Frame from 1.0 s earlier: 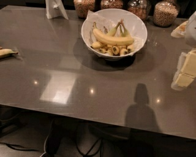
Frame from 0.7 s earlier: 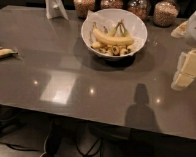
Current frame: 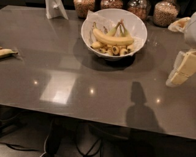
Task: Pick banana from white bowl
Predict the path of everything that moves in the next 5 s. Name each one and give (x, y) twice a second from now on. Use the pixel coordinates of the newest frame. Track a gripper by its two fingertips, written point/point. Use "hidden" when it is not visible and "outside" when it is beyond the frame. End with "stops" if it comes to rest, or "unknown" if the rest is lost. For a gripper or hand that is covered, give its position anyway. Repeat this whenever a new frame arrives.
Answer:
robot gripper: (169, 85)/(169, 28) (153, 75)/(156, 19) (140, 65)/(145, 16) (128, 56)/(133, 17) (118, 49)/(121, 22) (110, 44)/(113, 26) (107, 45)/(110, 27) (107, 46)/(111, 29) (107, 47)/(111, 31) (108, 48)/(112, 33) (109, 48)/(112, 35)

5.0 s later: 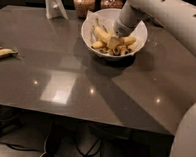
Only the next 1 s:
yellow banana: (114, 38) (120, 37) (129, 34)
robot gripper: (109, 48)/(112, 35) (115, 47)/(118, 34) (123, 45)/(127, 31)

